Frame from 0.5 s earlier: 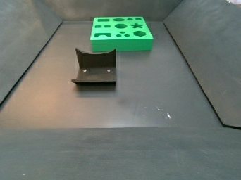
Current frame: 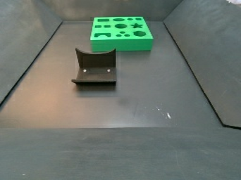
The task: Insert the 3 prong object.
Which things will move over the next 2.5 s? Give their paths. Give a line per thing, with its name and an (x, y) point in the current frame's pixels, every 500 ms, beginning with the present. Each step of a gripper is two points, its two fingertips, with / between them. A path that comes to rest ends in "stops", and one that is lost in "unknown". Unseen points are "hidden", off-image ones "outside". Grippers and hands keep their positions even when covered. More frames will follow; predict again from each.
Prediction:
orange three-prong object: hidden (121, 5) (122, 16) (123, 21) (123, 29) (122, 33)
robot gripper: outside (111, 1)/(132, 1) (112, 14)/(133, 14) (113, 19)/(134, 19) (113, 28)/(134, 28) (112, 32)/(132, 32)

